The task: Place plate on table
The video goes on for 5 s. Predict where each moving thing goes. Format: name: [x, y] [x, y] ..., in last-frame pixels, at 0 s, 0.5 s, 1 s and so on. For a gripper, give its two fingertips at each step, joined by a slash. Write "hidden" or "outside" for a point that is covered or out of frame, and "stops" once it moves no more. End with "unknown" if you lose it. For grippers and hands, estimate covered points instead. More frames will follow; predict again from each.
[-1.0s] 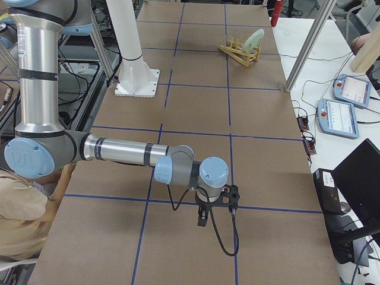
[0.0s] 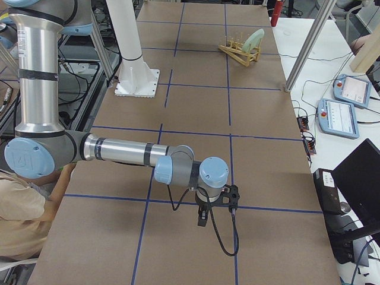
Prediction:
pale green plate: [254, 40] [254, 40] [254, 40] [254, 40] [254, 40] [254, 40] [254, 41] [256, 30] [258, 20] [240, 29] [217, 45]
right gripper: outside outside [243, 11]/[249, 8] [246, 15]/[252, 12] [250, 24]/[257, 20] [255, 32]/[261, 27] [259, 31]/[262, 30] [260, 21]/[263, 20] [261, 10]/[263, 9] [245, 25]/[247, 23] [223, 47]/[225, 45]

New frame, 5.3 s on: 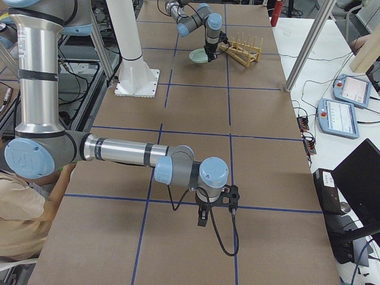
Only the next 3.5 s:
pale green plate: [201, 56] [197, 60] [194, 65] stops
right gripper: [209, 62]/[211, 59] [205, 68]/[208, 65] [202, 73]/[205, 70] outside outside outside outside outside

